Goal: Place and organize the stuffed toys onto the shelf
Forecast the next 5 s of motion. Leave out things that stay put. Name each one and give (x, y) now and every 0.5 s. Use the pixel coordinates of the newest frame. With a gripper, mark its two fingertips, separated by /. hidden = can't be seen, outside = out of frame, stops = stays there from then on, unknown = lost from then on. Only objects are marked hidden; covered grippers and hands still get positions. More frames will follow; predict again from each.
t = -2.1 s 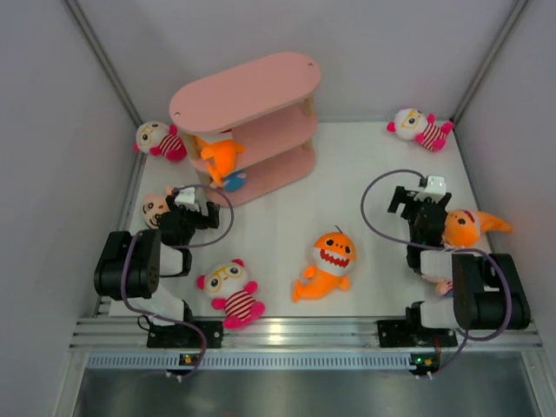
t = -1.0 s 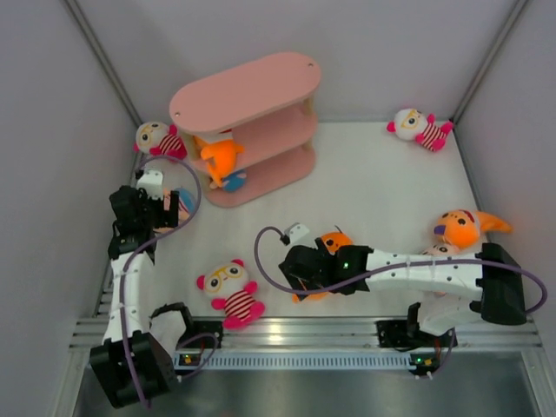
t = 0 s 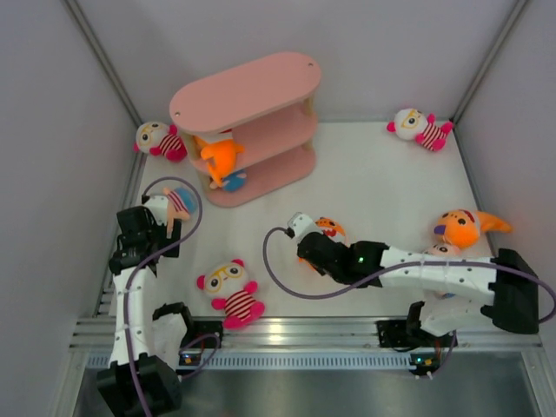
orange shark plush: (323, 243) (311, 162) (276, 132) (261, 129) (259, 123) stops
orange shark plush with purple tag: (470, 227) (470, 227) (470, 227) (470, 227) (470, 227) (470, 227) (470, 227) (468, 230) (466, 233) (437, 227) (310, 242)
robot's left gripper: (140, 242)/(172, 245) (145, 242)/(176, 244) (150, 243)/(179, 245) (152, 243)/(180, 245) (152, 244)/(181, 246) (151, 242)/(180, 244) (151, 242)/(180, 244) (151, 242)/(180, 244) (150, 242)/(180, 244) (151, 242)/(180, 244) (161, 231)/(188, 237)
robot's right gripper: (316, 252)/(317, 251) (305, 170)/(305, 169) (268, 136)/(268, 135) (258, 143)/(258, 142) (265, 158)/(264, 134) (280, 154)/(294, 117) (412, 185)/(437, 203) (448, 193)/(473, 215) (455, 222)/(463, 231) (437, 214)/(438, 215) (301, 226)/(301, 225)

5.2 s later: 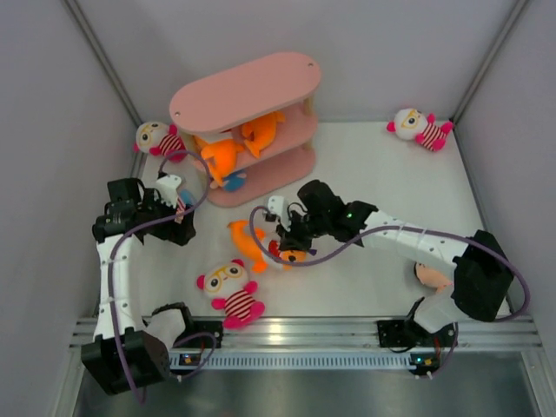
orange shark plush with purple tag: (267, 248) (240, 249) (233, 228) (229, 209) (201, 158) (170, 125) (172, 126) (203, 119) (281, 121) (325, 147) (314, 138)
robot's left gripper: (170, 222)/(195, 233) (206, 206)/(224, 231) (232, 216)/(245, 239) (236, 221)/(237, 222) (196, 148)/(197, 149) (175, 128)/(176, 128) (172, 125)/(172, 125) (164, 125)/(186, 120) (148, 141)/(186, 144) (144, 152)/(183, 155) (144, 154)/(183, 156)
robot's right gripper: (280, 248)/(280, 246) (254, 235)/(254, 233) (252, 226)/(252, 225) (251, 220)/(247, 209) (243, 176)/(263, 132) (187, 160)/(207, 143) (175, 169)/(188, 161) (190, 155)/(191, 155) (305, 149)/(306, 149) (331, 165)/(332, 165) (324, 142)/(325, 141)

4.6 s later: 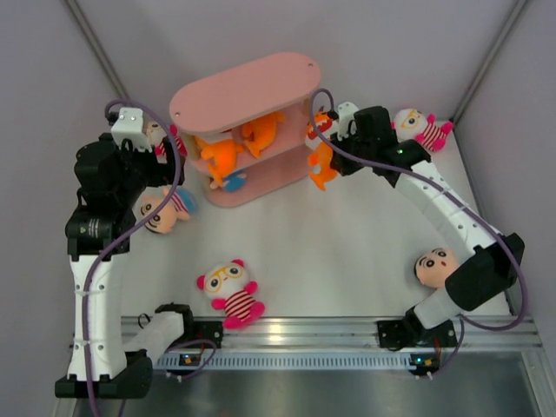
orange shark plush with purple tag: (325, 147) (312, 137) (303, 126) (301, 117) (296, 116) (292, 117) stops
pink and white panda plush: (420, 129) (420, 129) (420, 129) (420, 129) (420, 129) (420, 129) (420, 129) (420, 129) (419, 128) (415, 81) (390, 34)
robot's left gripper: (144, 153)/(183, 156) (144, 154)/(183, 156) (144, 154)/(183, 156) (146, 154)/(184, 157) (147, 155)/(184, 158) (147, 156)/(185, 159) (144, 158)/(182, 161) (124, 163)/(163, 165) (105, 158)/(145, 157) (108, 158)/(147, 157) (122, 160)/(161, 162)
robot's right gripper: (331, 164)/(332, 164) (323, 142)/(324, 141) (316, 133)/(317, 132) (314, 120)/(315, 120) (306, 124)/(307, 124) (297, 130)/(311, 129) (314, 113)/(345, 108) (437, 111)/(456, 126) (429, 136)/(440, 149) (428, 141)/(428, 142) (405, 40)/(406, 41)

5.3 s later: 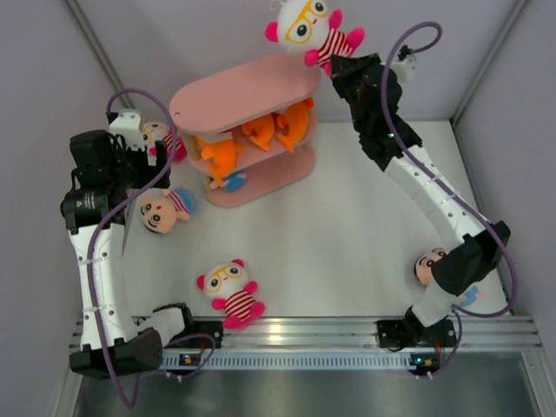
pink and white panda plush: (314, 33) (293, 55) (287, 52) (282, 58) stops
pink and white panda plush: (161, 141) (161, 141) (161, 141) (161, 141) (161, 141) (161, 141) (162, 141) (165, 139) (138, 112) (119, 81) (188, 78)
robot's left gripper: (132, 165)/(169, 168) (143, 165)/(180, 171) (141, 165)/(178, 172) (131, 164)/(170, 169) (115, 149)/(141, 147) (141, 159)/(164, 159) (169, 156)/(186, 159) (171, 157)/(171, 157) (146, 138)/(147, 138) (122, 99)/(122, 99) (190, 91)/(190, 92)
robot's right gripper: (333, 58)/(333, 59) (310, 78)/(311, 80) (297, 76)/(300, 82) (293, 72)/(304, 90) (304, 47)/(331, 55) (287, 94)/(319, 81) (285, 106)/(318, 89) (284, 112)/(317, 94) (295, 117)/(328, 99) (322, 125)/(355, 107) (322, 137)/(354, 119)

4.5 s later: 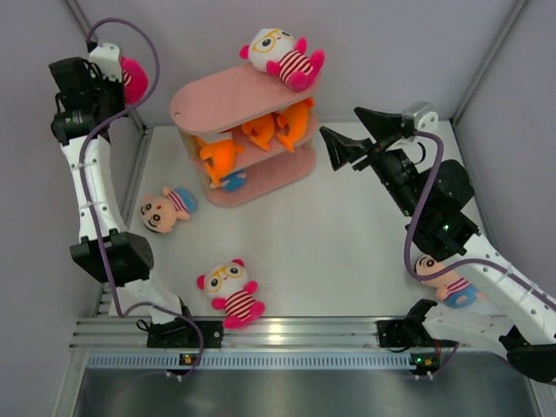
pink and white panda plush: (120, 79) (193, 78) (243, 76) stops
pink and white panda plush: (231, 293) (231, 293) (231, 293) (231, 293) (231, 293) (230, 292) (227, 289) (221, 242) (219, 209) (225, 196) (220, 198)
robot's left gripper: (124, 99)/(125, 99) (197, 93)/(198, 93) (238, 109)/(239, 110) (224, 97)/(250, 119) (160, 139)/(196, 160) (131, 201)/(168, 212) (154, 206)/(186, 221) (191, 213)/(212, 243) (204, 206)/(220, 242) (203, 203)/(219, 241) (205, 200)/(219, 235)
robot's right gripper: (323, 126)/(356, 107) (322, 137)/(354, 119) (322, 138)/(353, 121) (306, 156)/(335, 136) (270, 292)/(276, 264) (261, 325)/(255, 296) (249, 303)/(249, 301) (243, 249)/(244, 246) (239, 228)/(240, 226) (244, 222)/(244, 220) (238, 231)/(238, 228)

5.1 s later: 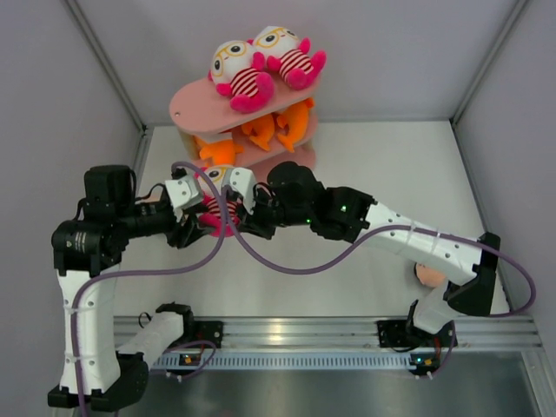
pink and white panda plush: (218, 199) (206, 187) (190, 115) (196, 101) (198, 97) (197, 95) stops
robot's left gripper: (209, 210)/(216, 226) (192, 200)/(193, 201) (166, 123)/(167, 124) (196, 110)/(197, 111) (201, 114)/(202, 115) (193, 103)/(204, 121) (164, 115)/(194, 145) (110, 193)/(148, 201) (131, 215)/(162, 213) (149, 211)/(158, 210) (151, 211)/(151, 211)
robot's right gripper: (235, 227)/(236, 225) (240, 232)/(249, 202) (261, 228)/(273, 198) (269, 225)/(282, 195) (269, 226)/(282, 196) (267, 226)/(281, 196) (267, 230)/(280, 200) (277, 238)/(289, 207) (288, 244)/(300, 212) (283, 244)/(295, 212) (280, 247)/(291, 216)

